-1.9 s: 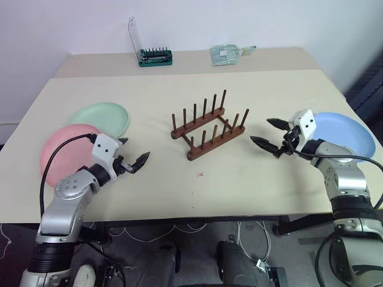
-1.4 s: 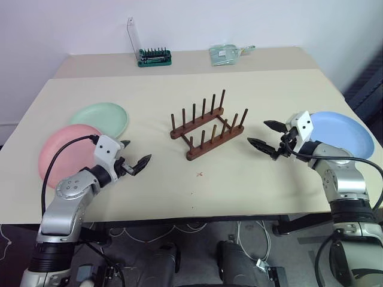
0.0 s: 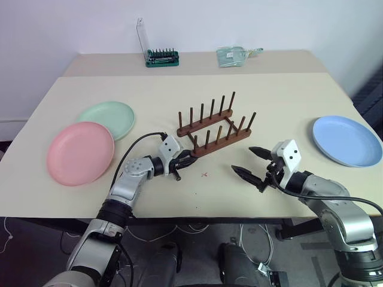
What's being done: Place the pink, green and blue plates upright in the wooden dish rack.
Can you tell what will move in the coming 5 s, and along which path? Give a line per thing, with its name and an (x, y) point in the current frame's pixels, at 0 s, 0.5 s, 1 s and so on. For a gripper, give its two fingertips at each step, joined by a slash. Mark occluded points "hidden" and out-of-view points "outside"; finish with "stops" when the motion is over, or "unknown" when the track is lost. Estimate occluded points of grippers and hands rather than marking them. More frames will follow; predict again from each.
wooden dish rack: (215, 127) (219, 133) (226, 138) (225, 133) (224, 128) (221, 124) stops
pink plate: (80, 154) (75, 157) (74, 157) (75, 157) (75, 157) (73, 158) (74, 156) (72, 157) (89, 139) (157, 81) (190, 63)
green plate: (105, 122) (99, 124) (98, 124) (99, 125) (99, 125) (97, 125) (98, 123) (97, 123) (94, 119) (90, 123) (92, 125)
blue plate: (347, 141) (341, 138) (340, 138) stops
left gripper: (198, 157)/(193, 151) (190, 165)/(186, 156) (182, 175)/(181, 170) (187, 165)/(186, 161) (192, 155)/(190, 152) (166, 145)/(162, 139) (61, 165)/(59, 153) (57, 178)/(61, 164) (63, 157)/(63, 148) (126, 89)/(124, 82) (157, 66)/(155, 60)
right gripper: (231, 166)/(248, 148) (242, 173)/(256, 157) (254, 178)/(260, 169) (254, 167)/(259, 161) (254, 157)/(257, 153) (253, 150)/(255, 148) (240, 149)/(242, 147) (233, 149)/(236, 146) (241, 150)/(243, 147) (212, 126)/(218, 106) (199, 112)/(201, 86)

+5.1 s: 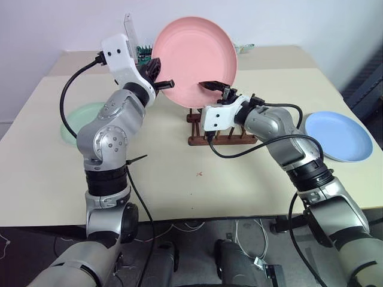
pink plate: (194, 62) (194, 68) (245, 51) (265, 68) (264, 85) (266, 102) (268, 113) (262, 142) (262, 155) (262, 163) (269, 167)
left gripper: (160, 65)/(159, 59) (165, 62)/(163, 50) (177, 106)/(165, 94) (197, 143)/(185, 126) (200, 141)/(187, 126) (200, 143)/(187, 127) (199, 143)/(186, 127) (198, 144)/(184, 130) (200, 146)/(187, 132) (203, 148)/(190, 134) (204, 152)/(191, 137)
right gripper: (197, 109)/(199, 83) (199, 96)/(198, 91) (243, 71)/(246, 69) (261, 74)/(266, 73) (262, 85)/(266, 83) (253, 84)/(275, 83) (275, 72)/(300, 64) (266, 94)/(291, 83) (288, 132)/(311, 113) (268, 186)/(279, 160) (267, 204)/(271, 183)

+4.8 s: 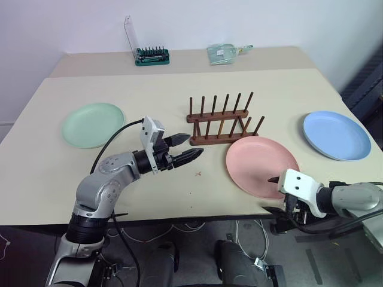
pink plate: (263, 167) (278, 167) (283, 146) (267, 93) (258, 67) (256, 81) (254, 91) (254, 96) (255, 99) (257, 99) (259, 99)
green plate: (93, 125) (96, 124) (97, 124) (96, 124) (93, 125) (91, 126) (91, 126) (90, 126) (90, 126) (91, 125) (104, 112)
left gripper: (204, 149)/(191, 135) (203, 155)/(191, 140) (203, 158)/(191, 143) (204, 158)/(192, 143) (205, 159)/(193, 143) (204, 159)/(192, 144) (201, 157)/(189, 142) (190, 146)/(174, 132) (134, 130)/(122, 116) (68, 132)/(67, 119) (88, 131)/(90, 123)
right gripper: (262, 207)/(267, 181) (274, 198)/(277, 187) (281, 166)/(287, 161) (268, 100)/(280, 97) (262, 63)/(276, 61) (260, 71)/(272, 70) (261, 75)/(274, 71) (272, 62)/(293, 48) (250, 82)/(269, 58) (203, 127)/(212, 97) (200, 127)/(209, 97)

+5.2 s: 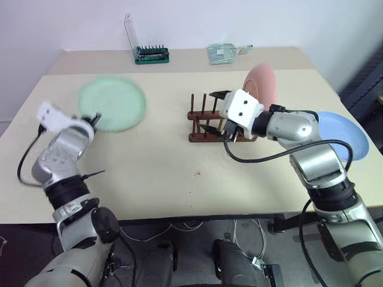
pink plate: (259, 99) (256, 99) (255, 99) (251, 98) (253, 98) (253, 98) (253, 98) (253, 98) (255, 99) stops
green plate: (112, 104) (171, 58) (180, 64) (190, 68) (215, 72) (236, 76) (232, 87) (226, 97) (227, 99) stops
left gripper: (98, 120)/(98, 114) (140, 74)/(138, 67) (136, 59)/(135, 47) (93, 41)/(95, 26) (146, 96)/(138, 82) (189, 141)/(175, 127) (192, 143)/(177, 129) (194, 144)/(179, 130) (196, 147)/(181, 132) (197, 149)/(183, 135) (198, 151)/(183, 136)
right gripper: (199, 125)/(209, 94) (186, 110)/(190, 77) (190, 101)/(191, 84) (194, 91)/(193, 87) (213, 82)/(217, 80) (229, 75)/(236, 74) (224, 82)/(231, 81) (215, 80)/(235, 82) (246, 90)/(273, 82) (301, 121)/(325, 102) (308, 133)/(320, 121)

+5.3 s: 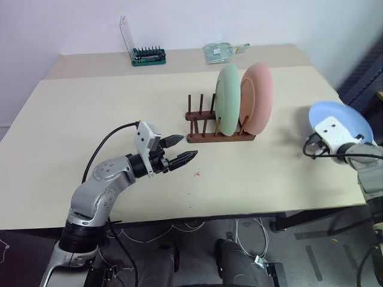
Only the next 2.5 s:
blue plate: (341, 127) (245, 28) (189, 54) (196, 86) (197, 101) (199, 101)
left gripper: (198, 151)/(184, 137) (192, 149)/(178, 135) (179, 149)/(165, 136) (174, 150)/(160, 138) (175, 151)/(161, 139) (174, 154)/(159, 142)
right gripper: (312, 141)/(317, 133) (231, 34)/(244, 30) (183, 43)/(197, 42) (188, 62)/(198, 60) (211, 65)/(226, 54) (272, 98)/(293, 78)

